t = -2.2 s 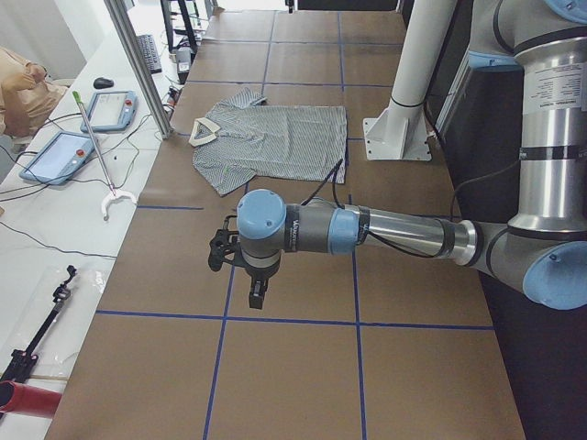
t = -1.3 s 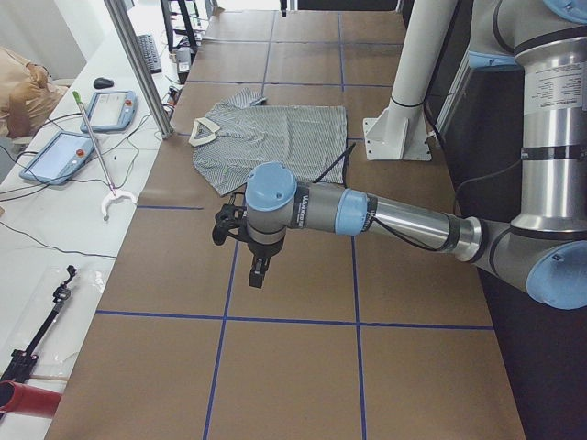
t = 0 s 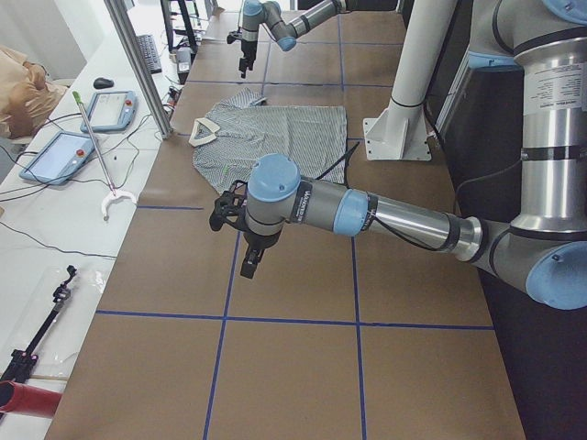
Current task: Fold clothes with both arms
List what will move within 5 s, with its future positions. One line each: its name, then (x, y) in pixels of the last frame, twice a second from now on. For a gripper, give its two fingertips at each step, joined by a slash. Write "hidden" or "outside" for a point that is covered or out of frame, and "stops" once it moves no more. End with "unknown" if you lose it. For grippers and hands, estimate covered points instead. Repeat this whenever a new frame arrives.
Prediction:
robot's left gripper: (249, 272)/(262, 241) (249, 272)/(262, 241) (249, 272)/(262, 241) (249, 272)/(262, 241) (250, 272)/(263, 242) (252, 272)/(264, 241) (252, 271)/(265, 240) (252, 271)/(265, 240) (252, 269)/(265, 238) (257, 249)/(270, 219) (255, 197)/(265, 172)
robot's right gripper: (244, 80)/(251, 73) (244, 90)/(251, 83) (244, 94)/(250, 86) (246, 95)/(249, 90) (247, 92)/(247, 92) (249, 86)/(249, 86) (254, 90)/(254, 90) (239, 105)/(239, 105) (232, 113)/(232, 113) (227, 122)/(230, 118) (227, 111)/(236, 103)

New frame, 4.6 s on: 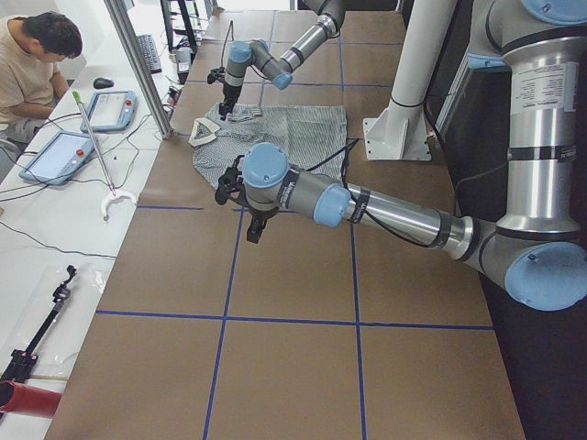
robot's left gripper: (257, 238)/(269, 209) (252, 185)/(260, 161) (229, 181)/(234, 162) (214, 196)/(219, 180) (218, 199)/(222, 188) (219, 197)/(221, 191) (221, 195)/(221, 193) (222, 178)/(222, 178) (232, 151)/(232, 150) (229, 149)/(230, 149) (233, 147)/(234, 140)
robot's right gripper: (225, 123)/(230, 116) (232, 102)/(241, 95) (247, 77)/(254, 71) (250, 73)/(256, 67) (250, 73)/(255, 67) (250, 73)/(255, 67) (250, 73)/(255, 67) (249, 73)/(255, 67) (250, 75)/(255, 68) (250, 77)/(255, 70) (252, 81)/(258, 75)

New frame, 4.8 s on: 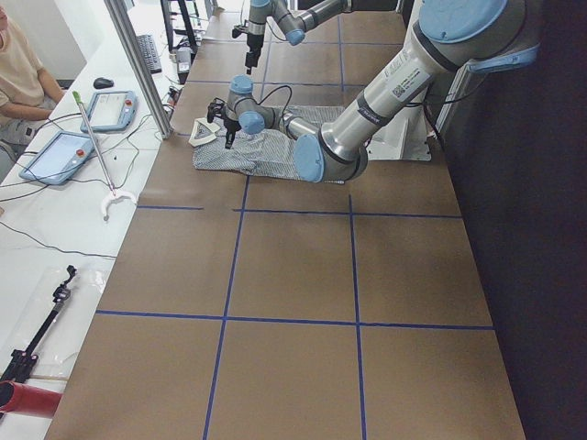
robot's left gripper: (229, 149)/(229, 145) (246, 147)/(248, 135) (260, 149)/(263, 135) (261, 150)/(263, 136) (263, 155)/(265, 141) (263, 156)/(266, 141) (263, 155)/(266, 141) (264, 155)/(267, 140) (294, 152)/(294, 137) (336, 173)/(333, 158) (343, 185)/(340, 172)
robot's right gripper: (250, 78)/(256, 71) (261, 88)/(269, 82) (297, 98)/(307, 94) (323, 105)/(333, 99) (335, 111)/(346, 105) (339, 114)/(349, 108) (339, 113)/(348, 108) (342, 111)/(343, 110) (341, 107)/(341, 107) (344, 104)/(345, 104) (346, 103)/(346, 103)

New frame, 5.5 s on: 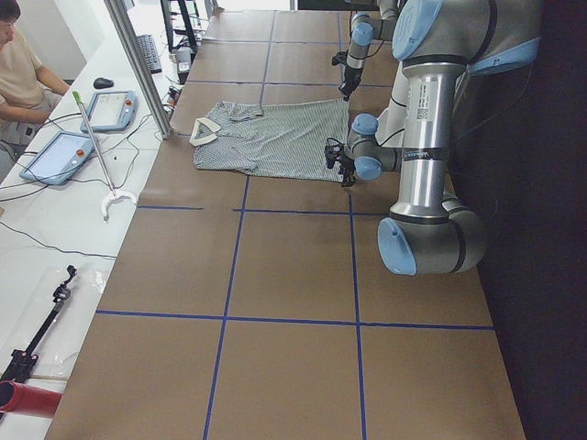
striped polo shirt: (273, 139) (274, 139) (281, 136) (288, 133) (280, 134) (269, 135) (260, 136) (256, 136) stops
robot's left gripper: (344, 186)/(341, 175) (344, 185)/(343, 179) (344, 180)/(344, 180) (355, 160)/(355, 160) (353, 140)/(353, 140) (292, 142)/(292, 142) (247, 158)/(247, 158) (230, 163)/(230, 163) (226, 163)/(226, 163) (226, 169)/(226, 168) (227, 171)/(227, 170)
robot's right gripper: (346, 103)/(346, 103) (346, 103)/(346, 103) (346, 103)/(346, 103) (354, 94)/(354, 93) (343, 76)/(343, 76) (298, 82)/(298, 82) (256, 92)/(257, 92) (237, 97)/(237, 96) (236, 97)/(237, 97) stops

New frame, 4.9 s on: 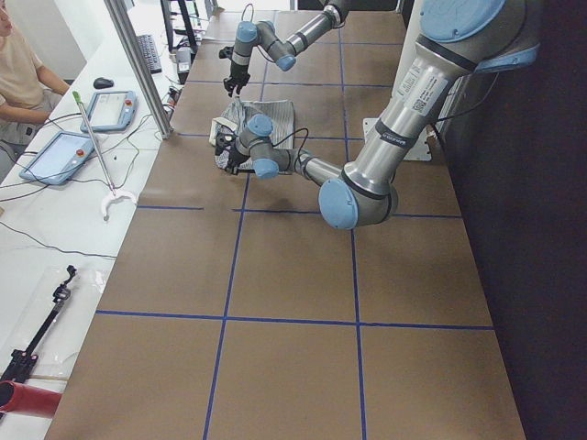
striped polo shirt: (255, 136) (255, 136) (255, 136) (255, 136) (255, 136) (272, 130) (299, 122) (310, 119) stops
robot's left gripper: (227, 171)/(227, 170) (228, 167)/(228, 165) (228, 165)/(228, 163) (228, 164)/(228, 162) (228, 164)/(228, 162) (229, 162)/(230, 160) (237, 154)/(238, 151) (256, 149)/(256, 145) (289, 149)/(287, 143) (310, 160)/(306, 152) (313, 164)/(309, 156)
robot's right gripper: (231, 99)/(238, 97) (263, 100)/(270, 97) (282, 102)/(290, 98) (282, 106)/(290, 102) (287, 107)/(289, 106) (303, 106)/(303, 106) (344, 97)/(345, 96) (362, 95)/(362, 94) (330, 79)/(339, 75) (305, 65)/(319, 63) (303, 67)/(317, 64)

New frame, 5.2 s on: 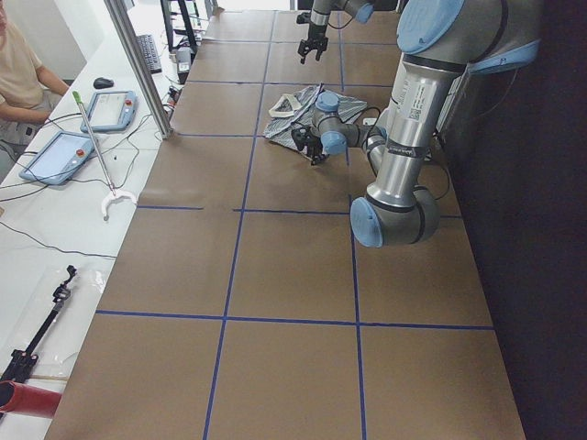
striped polo shirt: (312, 122) (312, 122) (312, 122) (312, 122) (310, 123) (306, 130) (301, 135) (294, 138) (288, 140) stops
robot's left gripper: (313, 166)/(309, 157) (316, 167)/(312, 159) (318, 166)/(314, 160) (316, 162)/(316, 162) (310, 162)/(310, 162) (276, 165)/(276, 164) (227, 166)/(227, 166) (217, 166)/(216, 164) (220, 166)/(220, 162) (228, 168)/(228, 164) (228, 169)/(228, 164)
robot's right gripper: (303, 67)/(317, 64) (303, 67)/(317, 64) (303, 67)/(317, 64) (303, 68)/(316, 65) (302, 69)/(316, 65) (302, 69)/(315, 66) (301, 69)/(314, 66) (299, 71)/(312, 69) (296, 93)/(307, 87) (300, 116)/(305, 106) (302, 125)/(304, 112)

